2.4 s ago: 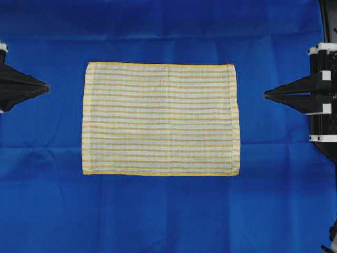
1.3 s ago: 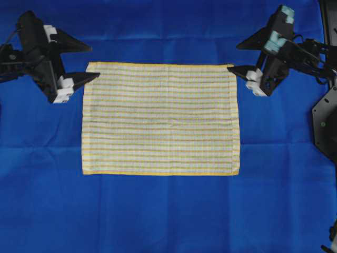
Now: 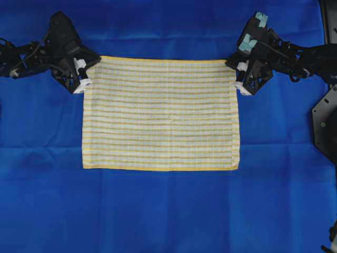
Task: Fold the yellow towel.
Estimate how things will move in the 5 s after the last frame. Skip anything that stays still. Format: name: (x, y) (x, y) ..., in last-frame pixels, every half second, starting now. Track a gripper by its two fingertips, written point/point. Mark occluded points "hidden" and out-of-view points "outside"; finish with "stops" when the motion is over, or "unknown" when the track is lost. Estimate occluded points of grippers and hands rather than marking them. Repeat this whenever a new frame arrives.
yellow checked towel: (161, 114) (161, 112) (162, 110) (162, 122) (161, 133) (160, 137) stops
robot's left gripper: (95, 58)/(96, 61) (96, 53)/(97, 55) (94, 56)/(96, 59) (93, 88)/(94, 91) (89, 126)/(89, 129) (87, 142)/(86, 145) (87, 146)/(87, 150) (93, 137)/(92, 158) (91, 112)/(93, 137) (88, 101)/(93, 125) (90, 101)/(95, 121)
robot's right gripper: (228, 62)/(230, 59) (229, 56)/(232, 52) (230, 54)/(233, 50) (231, 77)/(233, 72) (231, 121)/(232, 117) (232, 141)/(233, 136) (235, 150)/(235, 146) (231, 164)/(233, 136) (230, 138)/(236, 110) (228, 121)/(237, 97) (224, 122)/(233, 101)

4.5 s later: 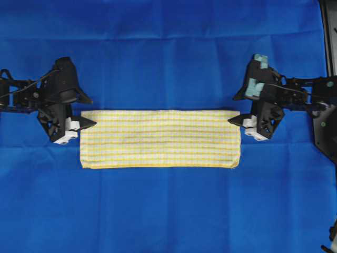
yellow checked towel: (160, 139) (160, 139) (160, 137) (162, 129) (166, 112) (169, 96) (177, 86) (194, 92) (201, 95) (202, 96) (185, 99)
robot's left gripper: (88, 101)/(93, 125) (90, 101)/(95, 121) (91, 110)/(92, 112) (86, 106)/(87, 108) (86, 103)/(86, 106) (102, 136)/(102, 139) (150, 157)/(150, 160) (200, 167)/(200, 170) (214, 170)/(214, 174) (217, 171)/(217, 174) (186, 169)/(186, 172)
robot's right gripper: (228, 122)/(237, 97) (225, 122)/(232, 101) (229, 118)/(230, 114) (232, 107)/(234, 103) (231, 101)/(232, 97) (212, 55)/(214, 52) (198, 21)/(200, 18) (198, 16)/(201, 12) (198, 15)/(201, 12) (198, 14)/(200, 10) (173, 19)/(176, 15)

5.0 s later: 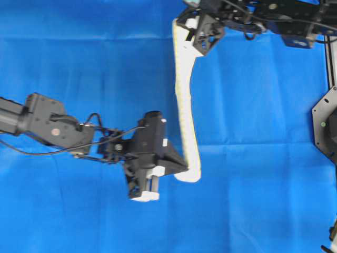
yellow checked towel: (185, 99) (170, 105) (161, 108) (157, 108) (156, 108) (156, 108) (156, 108) (156, 107) (156, 104) (156, 99) (156, 91)
robot's left gripper: (187, 169)/(187, 172) (161, 168)/(161, 171) (162, 158)/(161, 176) (152, 136)/(151, 162) (130, 82)/(133, 107) (125, 71)/(130, 103) (126, 39)/(136, 69) (127, 14)/(141, 39) (131, 23)/(143, 42) (139, 30)/(141, 33) (138, 18)/(140, 21)
robot's right gripper: (175, 18)/(177, 15) (157, 25)/(160, 21) (151, 33)/(153, 28) (145, 39)/(156, 14) (172, 47)/(183, 21) (185, 75)/(192, 47) (178, 51)/(190, 26) (174, 40)/(189, 19) (174, 43)/(188, 27) (178, 35)/(181, 31) (178, 24)/(181, 21)

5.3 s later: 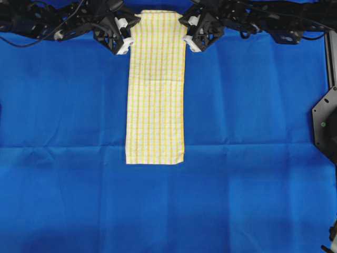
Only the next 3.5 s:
yellow checked towel: (156, 89) (156, 104) (156, 112) (155, 120) (155, 125) stops
robot's left gripper: (137, 16)/(139, 19) (133, 51)/(134, 54) (135, 104)/(136, 107) (133, 135)/(133, 139) (134, 142)/(134, 145) (133, 145)/(134, 149) (124, 130)/(124, 156) unknown
robot's right gripper: (181, 19)/(184, 15) (180, 52)/(183, 48) (180, 93)/(182, 89) (179, 124)/(180, 118) (177, 135)/(178, 130) (177, 141)/(178, 135) (179, 154)/(182, 125) unknown

